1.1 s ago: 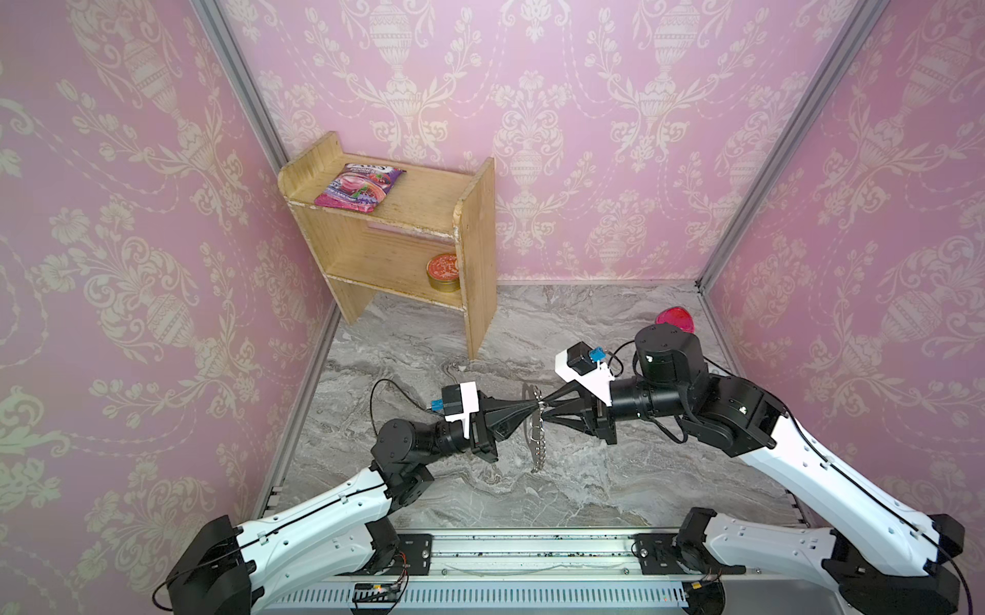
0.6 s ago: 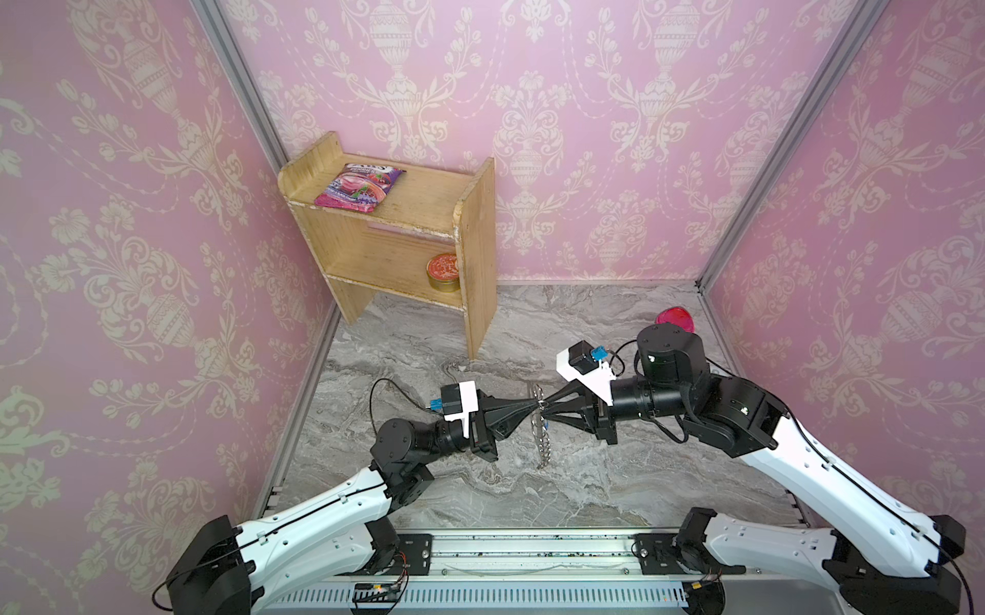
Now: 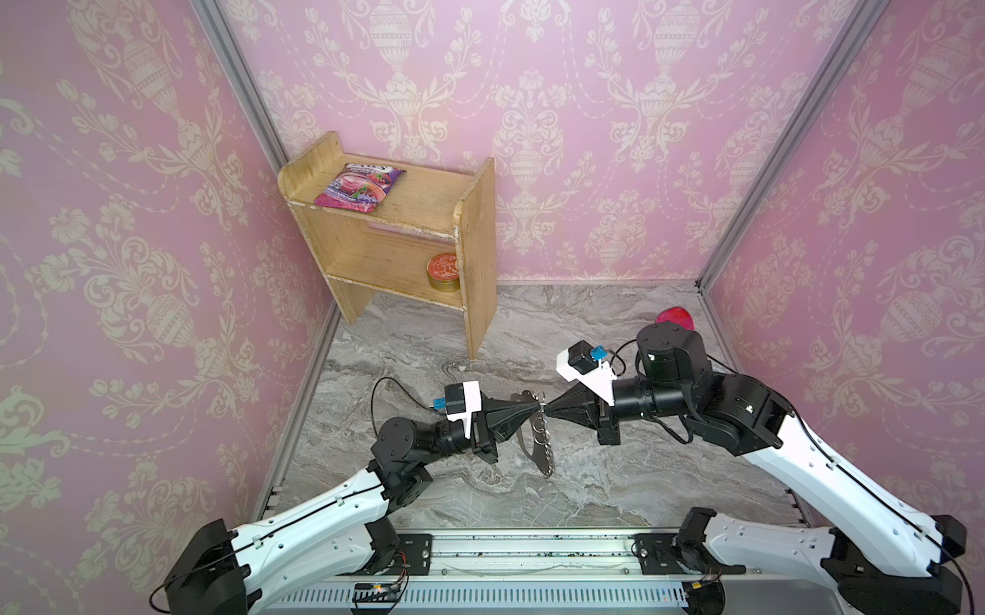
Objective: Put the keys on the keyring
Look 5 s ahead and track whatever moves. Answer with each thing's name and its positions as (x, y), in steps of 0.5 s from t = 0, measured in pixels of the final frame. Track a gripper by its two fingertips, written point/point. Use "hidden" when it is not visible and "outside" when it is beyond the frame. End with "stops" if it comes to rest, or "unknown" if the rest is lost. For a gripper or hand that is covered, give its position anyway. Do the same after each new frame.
robot's left gripper: (538, 404)/(538, 405) (526, 398)/(538, 431) (542, 423)/(546, 440) (548, 426)/(550, 439) (546, 421)/(550, 434) (551, 427)/(552, 433) (551, 430)/(551, 430) (543, 417)/(543, 418) (542, 410)/(542, 411) stops
robot's right gripper: (546, 409)/(546, 409) (557, 428)/(557, 428) (557, 431)/(557, 431) (557, 433)/(558, 433) (555, 435)/(555, 435) (555, 433)/(555, 433) (556, 430)/(556, 430) (566, 427)/(569, 414) (551, 430)/(555, 411) (541, 436)/(544, 420) (545, 429)/(546, 428)

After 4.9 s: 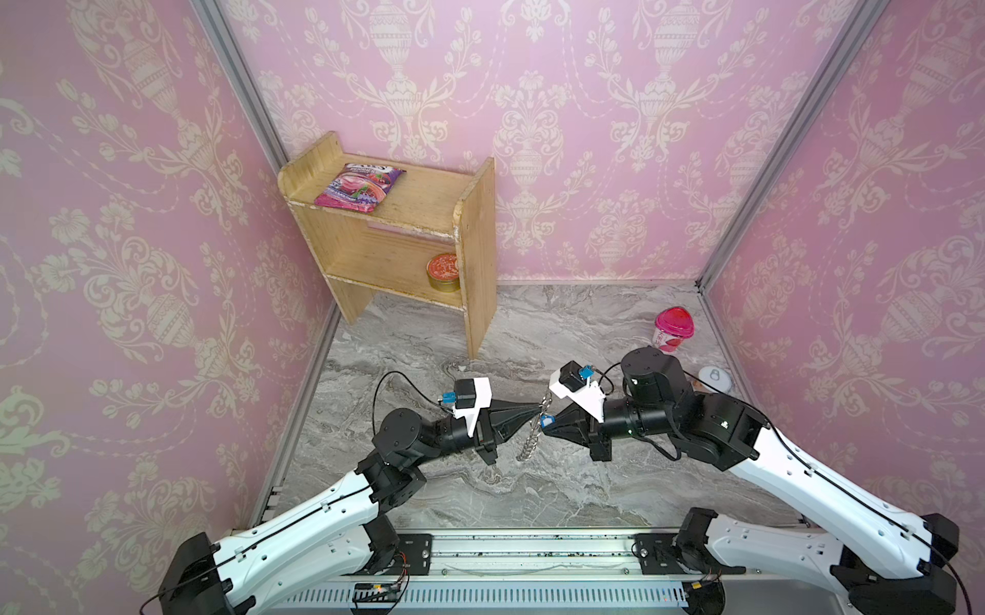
metal plate with keyrings: (534, 427) (537, 432) (542, 433) (542, 437) (535, 423) (528, 446) (529, 459) stops
key with blue tag: (546, 420) (556, 421) (559, 415) (559, 410) (543, 406) (551, 441) (571, 469) stops
robot's left gripper: (540, 408)/(540, 409) (539, 409)/(540, 409) (532, 390)/(544, 419) (514, 385)/(534, 424) (488, 387)/(517, 423) (471, 392)/(503, 429) (464, 392)/(498, 426) (445, 387)/(486, 408) (404, 384)/(446, 387) (385, 372)/(425, 373) (378, 375)/(417, 374)
robot's right gripper: (544, 429)/(544, 429) (554, 431)/(554, 430) (560, 422)/(560, 421) (568, 419)/(569, 418) (561, 413)/(561, 412) (548, 450)/(548, 450) (568, 471)/(569, 470) (583, 448)/(601, 445) (608, 389)/(641, 389) (629, 376)/(665, 374) (629, 366)/(666, 365)

